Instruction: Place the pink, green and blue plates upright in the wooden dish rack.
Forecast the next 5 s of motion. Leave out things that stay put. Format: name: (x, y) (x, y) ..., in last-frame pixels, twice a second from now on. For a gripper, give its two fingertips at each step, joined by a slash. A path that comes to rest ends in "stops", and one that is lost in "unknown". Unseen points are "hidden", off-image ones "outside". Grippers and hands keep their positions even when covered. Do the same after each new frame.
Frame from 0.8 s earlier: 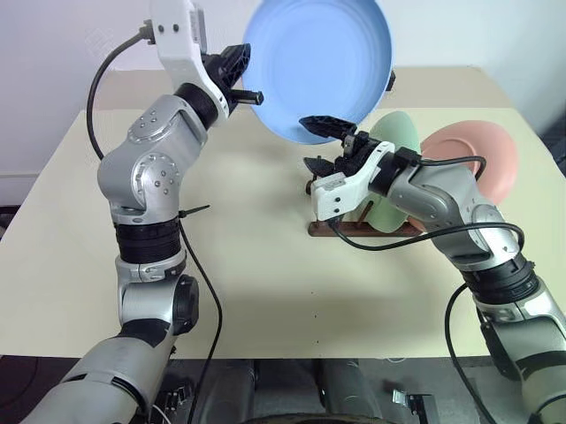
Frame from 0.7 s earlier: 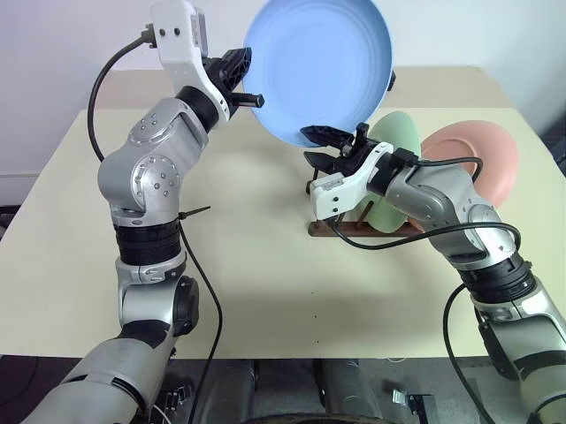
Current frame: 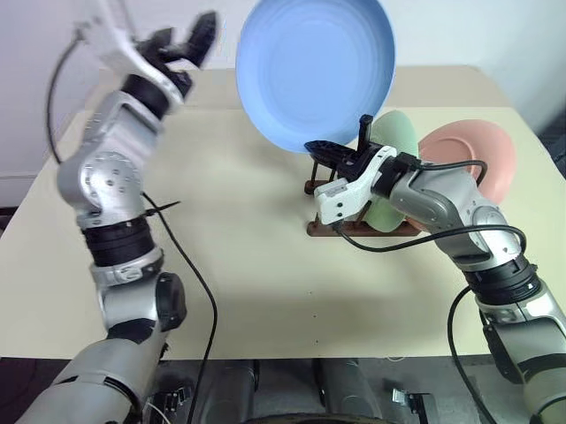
blue plate: (316, 73) (321, 76) (327, 78) (330, 103) (330, 131) (331, 144) (330, 159) (336, 166) (343, 173) (333, 173) (337, 174)
left gripper: (213, 11)/(172, 28) (232, 96)/(197, 95) (250, 181)/(222, 162) (260, 217)/(235, 192) (261, 219)/(236, 193) (261, 220)/(237, 193) (264, 218)/(239, 192) (265, 219)/(240, 192) (266, 219)/(241, 193) (269, 218)/(244, 192) (276, 226)/(256, 192)
right gripper: (304, 144)/(310, 152) (313, 113)/(318, 119) (322, 81)/(326, 86) (327, 87)/(331, 90) (328, 109)/(332, 113) (329, 117)/(334, 120) (321, 109)/(326, 112) (335, 133)/(350, 129) (349, 157)/(373, 147) (417, 119)/(425, 112) (554, 180)/(558, 175)

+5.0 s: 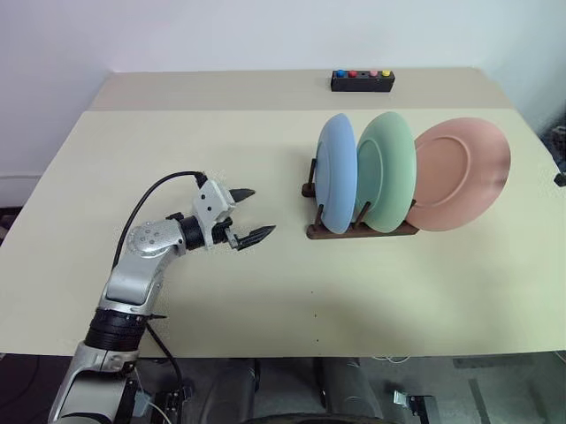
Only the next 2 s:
pink plate: (456, 174) (456, 174) (450, 173) (444, 172) (435, 171)
left gripper: (276, 226)/(256, 192) (297, 241)/(282, 194) (298, 246)/(283, 199) stops
right gripper: (554, 180)/(558, 175) (523, 171)/(528, 167) (500, 172)/(506, 168) (480, 173)/(487, 170) (472, 178)/(477, 172)

